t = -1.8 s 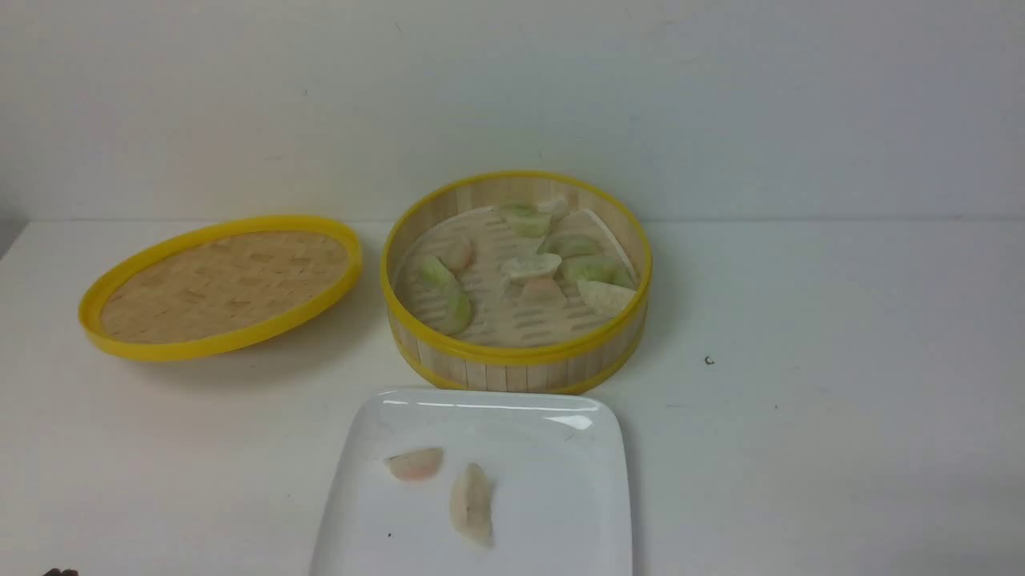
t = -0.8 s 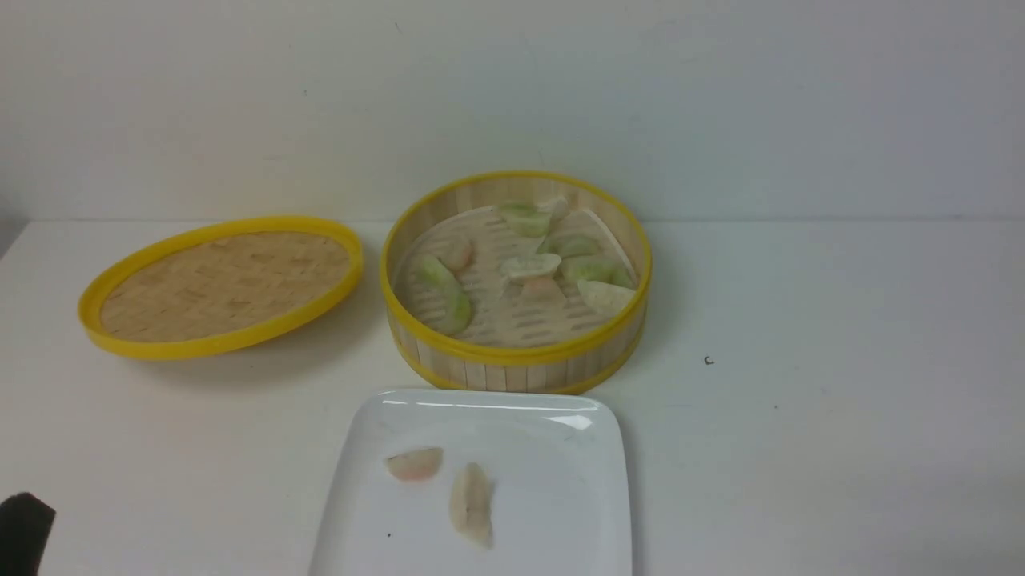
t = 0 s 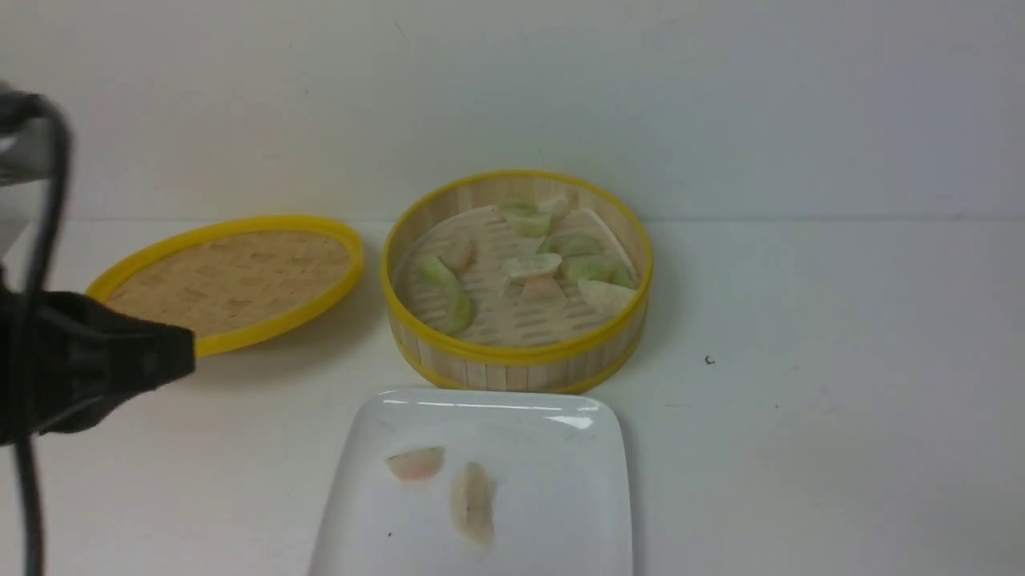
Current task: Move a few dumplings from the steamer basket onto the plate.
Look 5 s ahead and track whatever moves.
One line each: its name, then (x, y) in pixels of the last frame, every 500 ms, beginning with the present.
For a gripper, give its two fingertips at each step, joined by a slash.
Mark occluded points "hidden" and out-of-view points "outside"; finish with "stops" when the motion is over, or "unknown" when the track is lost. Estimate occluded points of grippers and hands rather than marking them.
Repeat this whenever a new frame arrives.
green dumpling: (456, 310) (456, 310) (455, 311) (453, 312) (428, 211) (367, 470) (407, 530) (431, 566) stops
white dumpling: (605, 298) (605, 298) (605, 298) (605, 298) (605, 298) (605, 298) (605, 298) (605, 298) (605, 298) (593, 296) (576, 325)
robot's left gripper: (182, 353)/(182, 353) (352, 322)/(352, 322) (409, 262)/(438, 272) (443, 300)/(480, 313) (440, 205)/(462, 213) (389, 455)/(413, 463) (383, 508)/(439, 529) (302, 400)/(302, 400) (157, 479)/(157, 479) (8, 471)/(8, 471) (4, 472)/(4, 472)
robot's right gripper: outside outside outside outside outside outside (1023, 363)/(1023, 363) (700, 257)/(704, 255) (571, 268)/(605, 248) (591, 299)/(619, 276) (548, 254)/(551, 251)

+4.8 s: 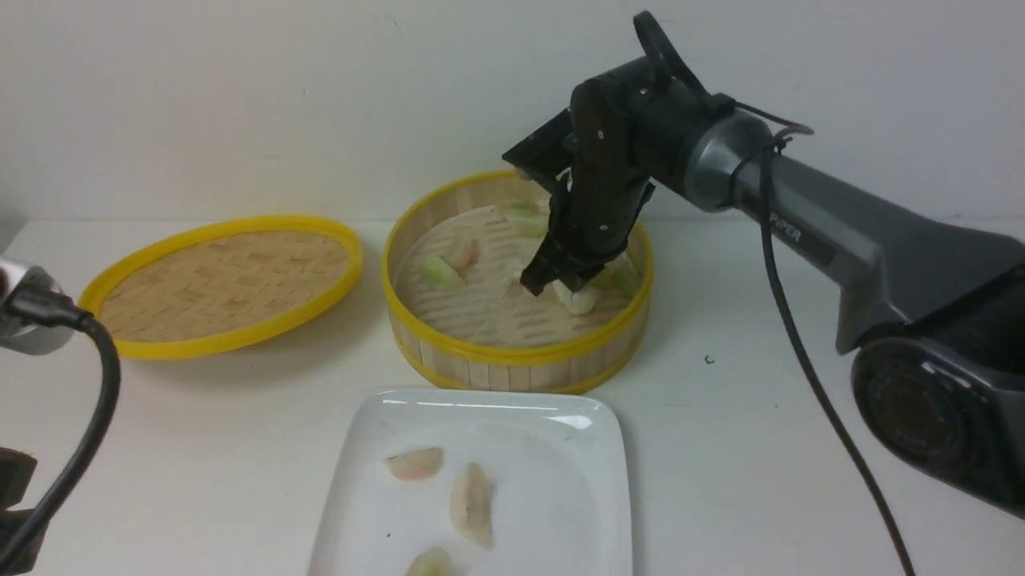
white dumpling: (575, 294) (578, 371) (580, 447) (583, 523) stops
robot's left gripper: (5, 473)/(5, 473) outside outside outside (7, 475)/(7, 475) (8, 468)/(8, 468) outside outside outside outside outside
robot's right gripper: (572, 278)/(575, 275) (529, 239)/(533, 236) (540, 487)/(543, 484) (534, 367)/(551, 354) (939, 202)/(939, 202) outside outside stops

